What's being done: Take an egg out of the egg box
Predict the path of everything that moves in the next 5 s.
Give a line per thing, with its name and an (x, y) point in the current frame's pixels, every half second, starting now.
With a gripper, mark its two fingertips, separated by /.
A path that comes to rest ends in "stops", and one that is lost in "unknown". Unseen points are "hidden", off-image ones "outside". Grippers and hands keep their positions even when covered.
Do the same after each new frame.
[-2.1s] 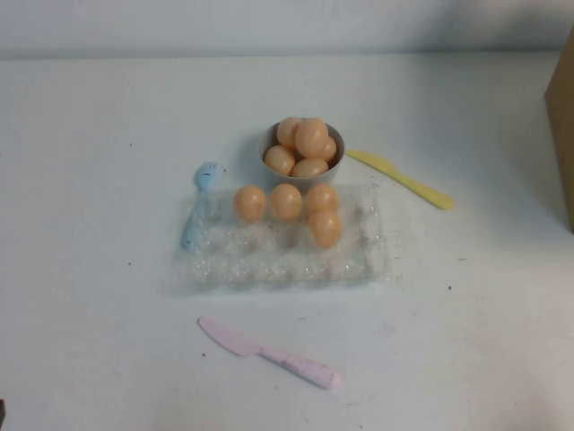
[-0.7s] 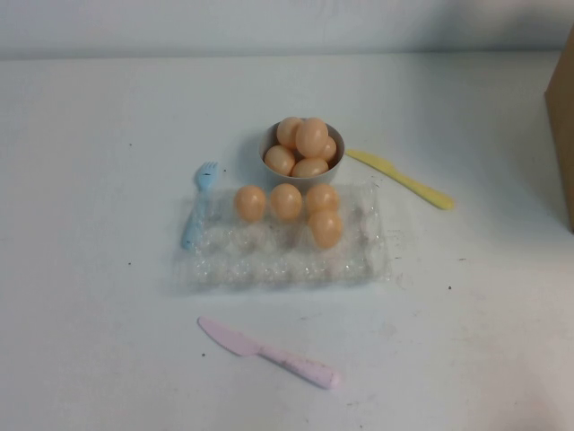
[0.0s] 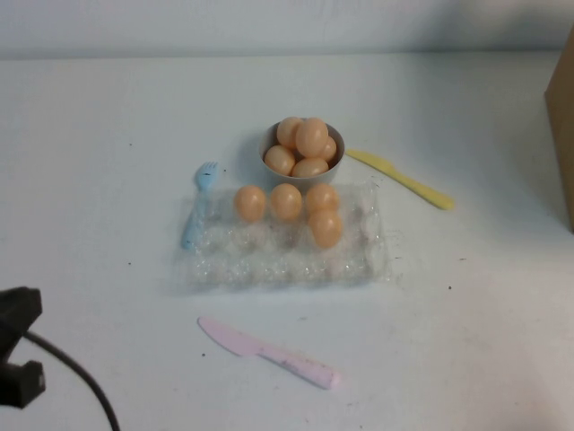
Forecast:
robot's left gripper: (34, 304)/(34, 304) (125, 223)/(125, 223) (236, 195)/(247, 208) (297, 191)/(312, 238) (314, 200)/(329, 245) (318, 211)/(330, 246) (321, 206)/(333, 240) (324, 212)/(333, 236) (326, 215)/(332, 230) (329, 200)/(336, 215) (319, 199)/(335, 238)

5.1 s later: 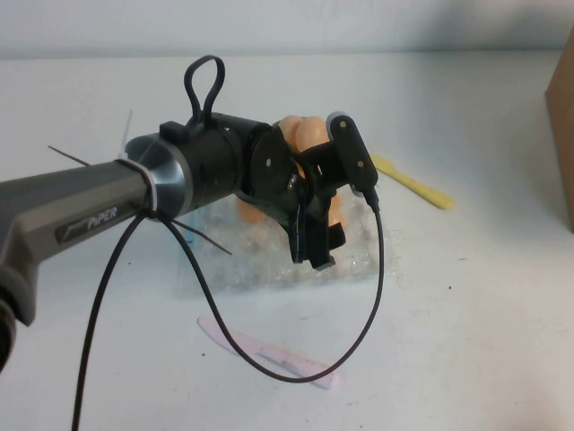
robot's left gripper: (319, 204)/(334, 241) (322, 213)/(333, 240) (324, 213)/(335, 240) (325, 208)/(337, 237) (332, 207)/(346, 241) (330, 206)/(342, 240) (330, 206)/(342, 240) (331, 216)/(340, 241) (333, 214)/(339, 230) (331, 189)/(341, 213) (326, 205)/(341, 243)

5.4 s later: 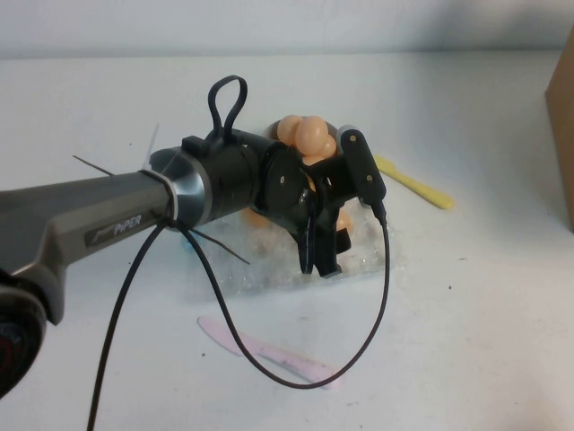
brown egg: (337, 224) (337, 224) (337, 219) (339, 192) (327, 155) (293, 138) (280, 135) (281, 140) (283, 147) (289, 156) (290, 157)
robot's left gripper: (327, 214)/(339, 245) (329, 210)/(343, 244) (332, 214)/(341, 237) (333, 185)/(344, 209) (293, 118)/(312, 137) (268, 120)/(287, 136) (268, 122)/(288, 138) (272, 134)/(293, 150) (275, 136)/(297, 153) (277, 135)/(303, 155) (295, 88)/(321, 115)

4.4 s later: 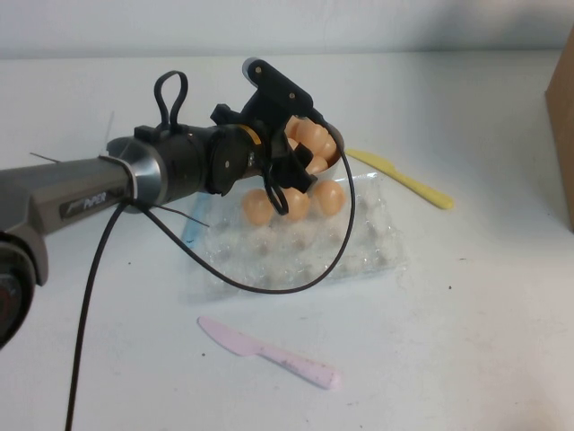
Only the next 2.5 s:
robot's left gripper: (277, 135)/(304, 155) (294, 98)/(320, 124) (264, 108)/(268, 113) (154, 179)/(154, 179) (81, 250)/(82, 250) (54, 280)/(54, 280)

